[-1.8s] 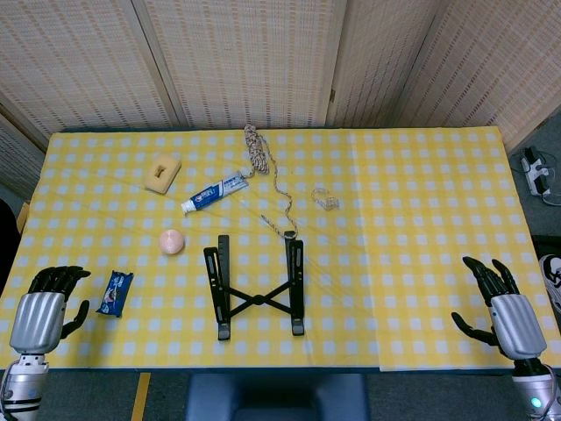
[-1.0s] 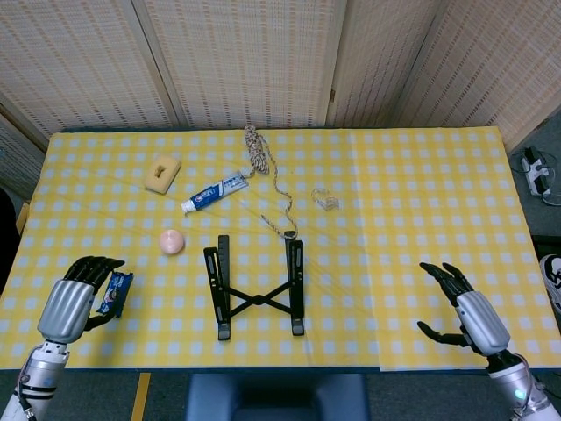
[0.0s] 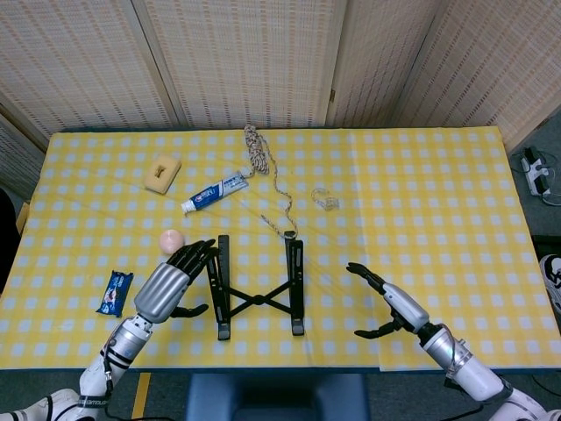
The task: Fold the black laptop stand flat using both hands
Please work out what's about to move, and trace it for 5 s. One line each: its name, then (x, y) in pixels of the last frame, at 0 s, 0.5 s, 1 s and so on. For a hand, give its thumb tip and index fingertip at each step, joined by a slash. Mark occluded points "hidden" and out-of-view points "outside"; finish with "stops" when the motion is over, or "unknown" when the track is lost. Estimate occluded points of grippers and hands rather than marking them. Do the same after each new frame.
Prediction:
left robot hand: (208, 306)/(218, 250) (219, 297)/(224, 239) (197, 296)/(197, 236) (192, 316)/(198, 258) (202, 335)/(214, 289) (215, 335)/(225, 303) (218, 328)/(225, 302) (213, 319)/(217, 297) (210, 316)/(213, 293) stops
right robot hand: (355, 332)/(346, 268) (330, 318)/(323, 256) (307, 307)/(293, 244) (308, 336)/(287, 269) (312, 358)/(285, 289) (316, 372)/(285, 301) (316, 380)/(284, 309) (314, 389)/(282, 318) (311, 388)/(280, 318) (308, 374)/(278, 312) (307, 366)/(280, 312)

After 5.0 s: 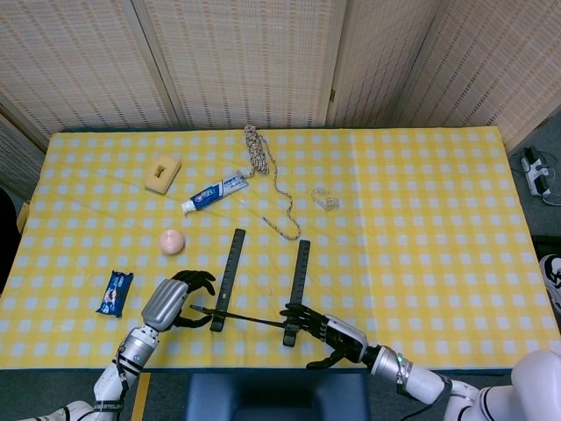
left robot hand: (211, 316)/(214, 294) (212, 317)/(214, 295) (212, 319)/(215, 296) (211, 320)/(214, 297) (211, 319)/(214, 296) (211, 322)/(216, 295) (213, 324)/(218, 298) (216, 320)/(220, 306) (217, 319)/(221, 310) stops
right robot hand: (307, 366)/(280, 312) (305, 353)/(291, 301) (301, 347)/(294, 297) (296, 345)/(289, 299) (294, 336)/(288, 300) (295, 332)/(285, 302) stops

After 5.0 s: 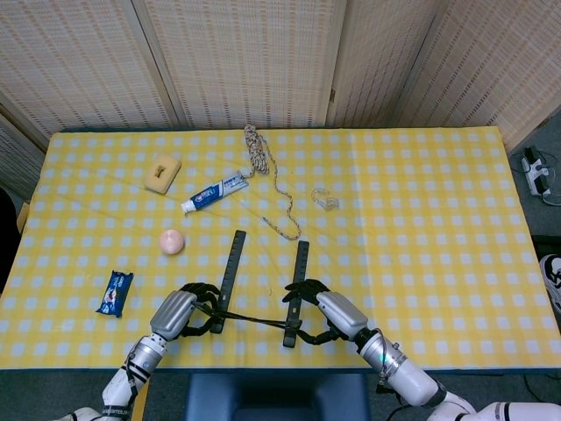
left robot hand: (215, 318)/(216, 310) (216, 322)/(220, 313) (216, 325)/(226, 286) (203, 311)/(212, 267) (195, 294)/(206, 249) (198, 278)/(217, 236) (210, 269)/(233, 227) (217, 265)/(236, 223) (219, 264)/(236, 221) stops
right robot hand: (296, 331)/(282, 301) (297, 333)/(283, 303) (297, 320)/(283, 268) (308, 290)/(306, 238) (319, 277)/(319, 226) (326, 286)/(321, 249) (328, 289)/(321, 275) (324, 294)/(318, 280) (323, 296)/(316, 284) (316, 296)/(307, 284) (308, 296)/(299, 282)

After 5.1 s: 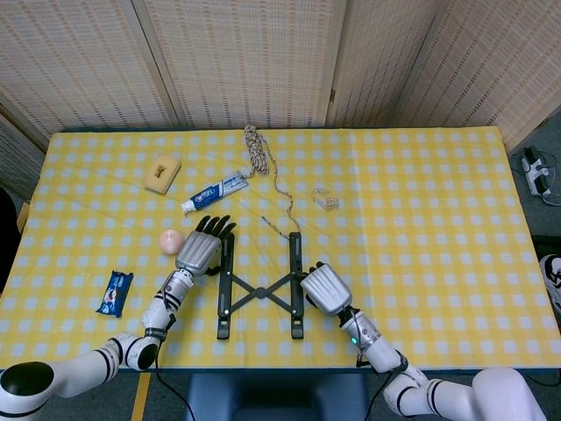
black laptop stand: (260, 287) (260, 287) (259, 290) (258, 292) (258, 296) (258, 301) stops
left robot hand: (222, 268)/(236, 225) (223, 268)/(237, 226) (224, 269)/(238, 228) (227, 271)/(242, 231) (235, 276)/(250, 235) (242, 280)/(258, 237) (235, 276)/(249, 229) (222, 270)/(232, 221) (213, 268)/(221, 218) (209, 266)/(215, 217) (207, 265)/(213, 216)
right robot hand: (307, 296)/(298, 282) (302, 296)/(291, 281) (296, 298)/(286, 282) (289, 298)/(279, 283) (282, 298)/(272, 284) (277, 298)/(267, 285) (282, 309)/(258, 285) (275, 316)/(244, 291) (268, 318)/(233, 299) stops

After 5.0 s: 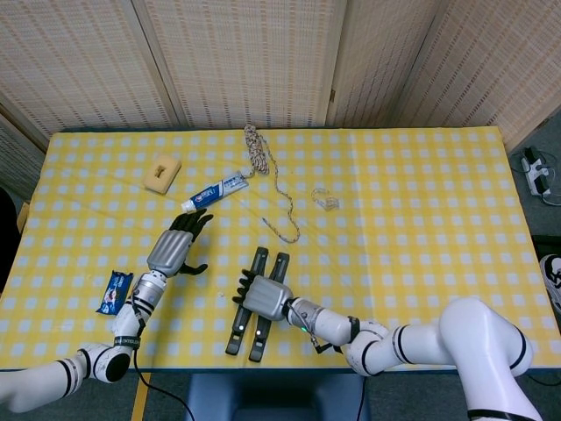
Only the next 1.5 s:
left robot hand: (207, 265)/(213, 216) (208, 266)/(215, 216) (202, 261)/(207, 211) (162, 256)/(162, 204)
right robot hand: (266, 317)/(233, 299) (266, 315)/(238, 296) (282, 299)/(246, 270) (352, 275)/(327, 230)

